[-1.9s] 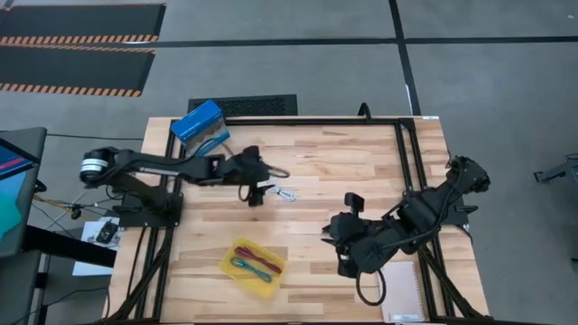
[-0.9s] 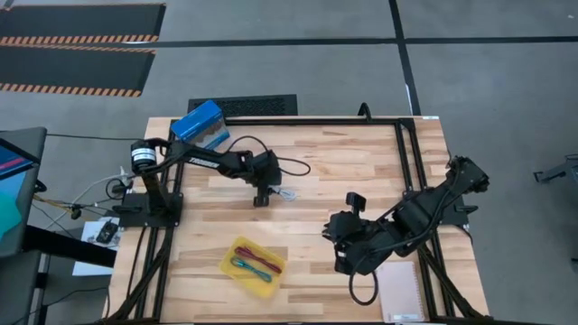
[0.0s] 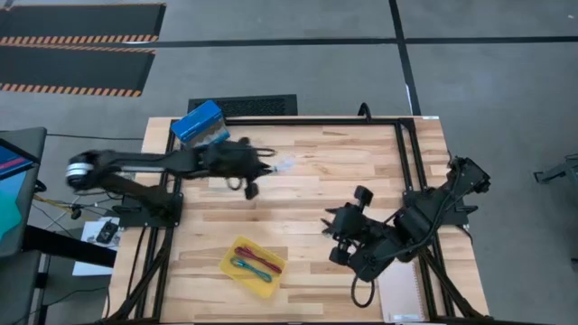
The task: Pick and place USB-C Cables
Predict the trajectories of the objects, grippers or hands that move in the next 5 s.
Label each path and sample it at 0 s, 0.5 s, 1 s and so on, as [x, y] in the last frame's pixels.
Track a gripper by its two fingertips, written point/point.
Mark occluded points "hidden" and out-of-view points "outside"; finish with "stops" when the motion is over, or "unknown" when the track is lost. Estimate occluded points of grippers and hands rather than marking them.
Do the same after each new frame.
white coiled USB-C cable: [282, 165] [247, 171] [240, 180] [252, 179] [267, 184] [276, 187] [274, 198] [273, 208] hidden hidden hidden
robot's left gripper: [271, 169]/[271, 170] [242, 178]/[242, 178] [239, 188]/[239, 188] [250, 183]/[250, 184] [270, 195]/[270, 196] [271, 194]/[271, 195] [265, 193]/[266, 203] [237, 180]/[239, 192] [229, 174]/[232, 185] stops
robot's right gripper: [321, 221]/[324, 212] [289, 220]/[291, 212] [261, 197]/[266, 183] [260, 197]/[265, 178] [260, 194]/[265, 175] [264, 185]/[265, 185] [268, 184]/[268, 183] [259, 230]/[260, 229] [246, 260]/[247, 259] [252, 268]/[253, 267] [250, 271]/[251, 263]

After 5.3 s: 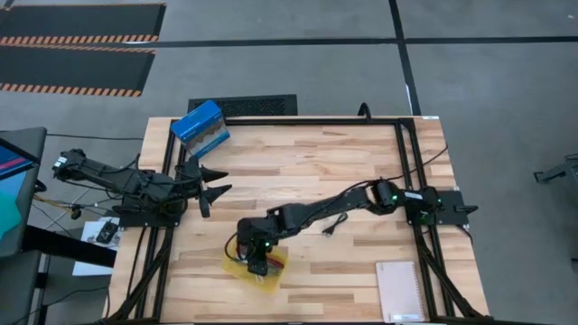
black coiled USB-C cable: [335, 225] hidden [335, 225] [336, 226] [337, 226] [329, 217] [313, 201] [258, 179] [245, 177] [243, 180] [247, 184]
robot's left gripper: [228, 174]/[231, 185] [241, 175]/[246, 185] [294, 193]/[298, 205] [332, 213]/[335, 227] [333, 223]/[336, 237] [331, 228]/[331, 230] [307, 203]/[307, 205] [256, 184]/[257, 185] [242, 182]/[243, 183] [240, 184]/[240, 186] [246, 189]/[246, 190]
robot's right gripper: [248, 267]/[250, 256] [287, 237]/[289, 222] [331, 234]/[336, 220] [331, 237]/[336, 224] [332, 241]/[338, 229] [333, 243]/[339, 230] [341, 243]/[346, 230] [340, 230]/[347, 219] [300, 212]/[305, 204] [262, 191]/[263, 179] [249, 191]/[251, 174]

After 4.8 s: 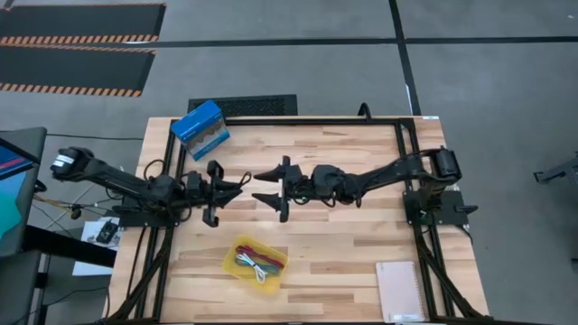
black coiled USB-C cable: [243, 181] [252, 187] [253, 185] [253, 183] [258, 172] [280, 195] [270, 229] [265, 243] [260, 256] [257, 264] [255, 264]
robot's left gripper: [242, 186]/[242, 188] [250, 192]/[250, 194] [252, 191]/[252, 193] [253, 190]/[253, 192] [255, 190]/[255, 201] [250, 185]/[252, 194] [238, 182]/[240, 187] stops
robot's right gripper: [253, 193]/[255, 176] [244, 190]/[247, 173] [245, 185]/[246, 181] [246, 182]/[246, 182] [254, 170]/[254, 169] [274, 195]/[274, 194] [265, 234]/[265, 234] [255, 259]/[255, 259] [260, 266]/[260, 265] [260, 266]/[260, 262] [258, 267]/[259, 257]

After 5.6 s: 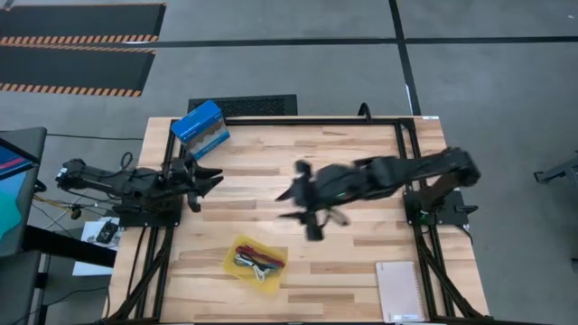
robot's left gripper: [223, 171]/[224, 177] [211, 168]/[212, 173] [220, 178]/[221, 183] [225, 194]/[224, 200] [225, 201]/[223, 207] [225, 201]/[223, 207] [225, 201]/[223, 207] [224, 209]/[221, 216] stops
robot's right gripper: [276, 219]/[274, 204] [317, 195]/[316, 181] [344, 181]/[344, 170] [354, 191]/[352, 181] [353, 192]/[352, 182] [373, 177]/[373, 166] [361, 182]/[363, 173] [360, 195]/[360, 186] stops

